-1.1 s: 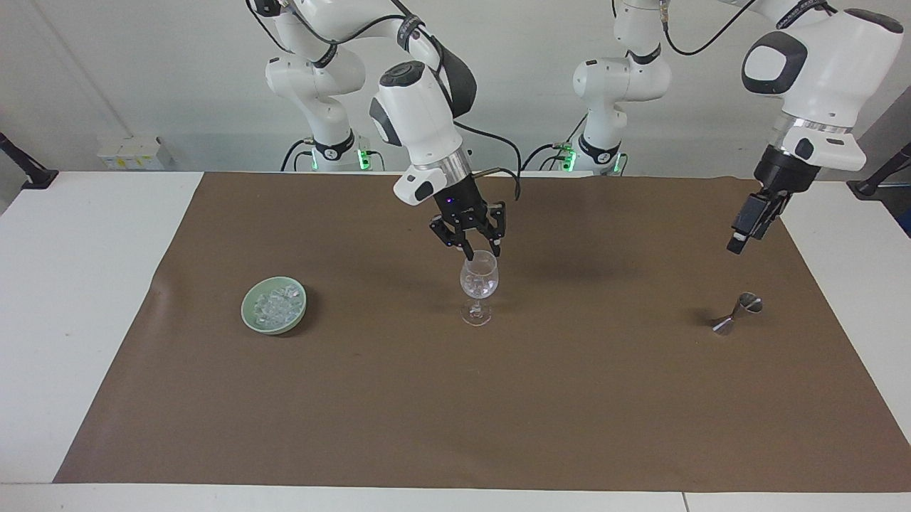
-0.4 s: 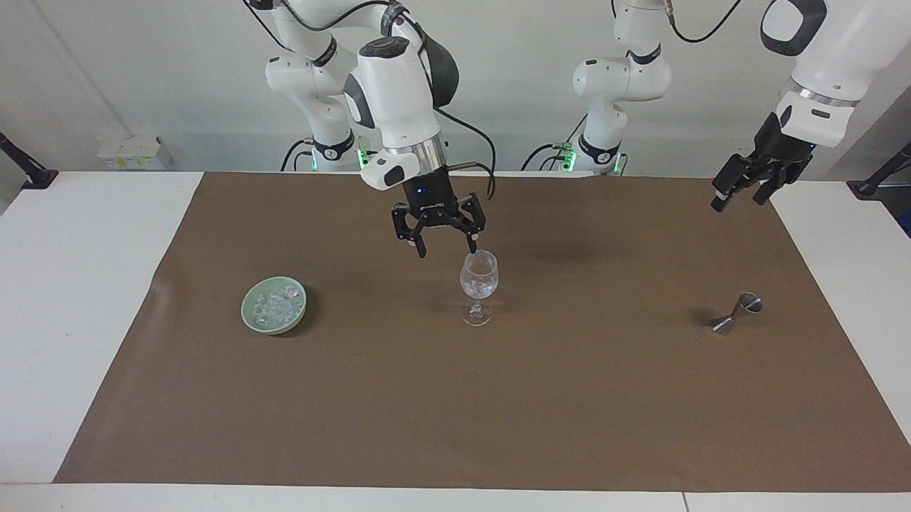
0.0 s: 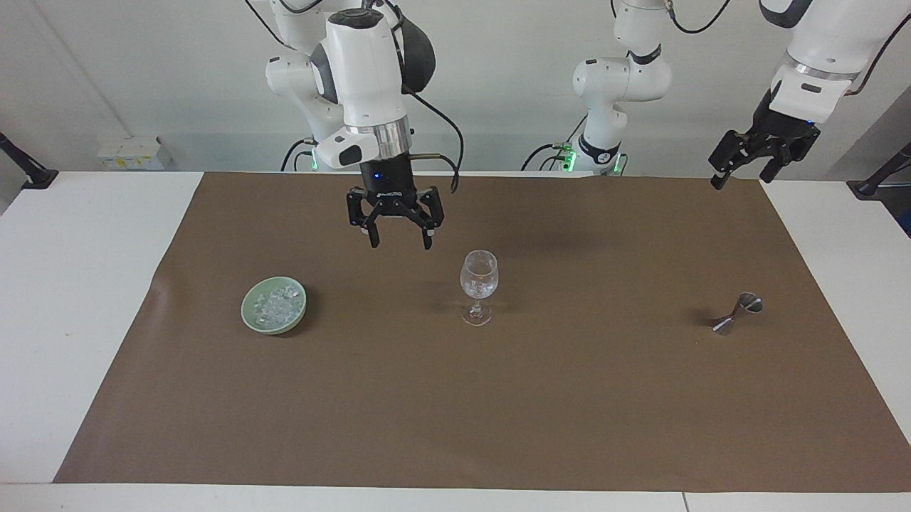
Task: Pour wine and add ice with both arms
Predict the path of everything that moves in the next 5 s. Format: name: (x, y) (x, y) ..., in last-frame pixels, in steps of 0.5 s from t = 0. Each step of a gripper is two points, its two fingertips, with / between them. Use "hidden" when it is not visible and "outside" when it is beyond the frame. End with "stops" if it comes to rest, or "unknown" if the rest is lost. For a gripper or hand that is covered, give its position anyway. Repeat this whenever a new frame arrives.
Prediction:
robot's left gripper: (719, 185)/(764, 179) (722, 184)/(767, 178) (722, 185)/(767, 179) (720, 187)/(765, 180) (715, 194)/(760, 187) (715, 192)/(761, 187) (704, 189)/(752, 186) stops
robot's right gripper: (378, 245)/(426, 247) (309, 227)/(359, 234) (235, 205)/(286, 213) (196, 187)/(246, 195) (195, 178)/(246, 185) (207, 168)/(257, 172) (208, 177)/(258, 182) stops

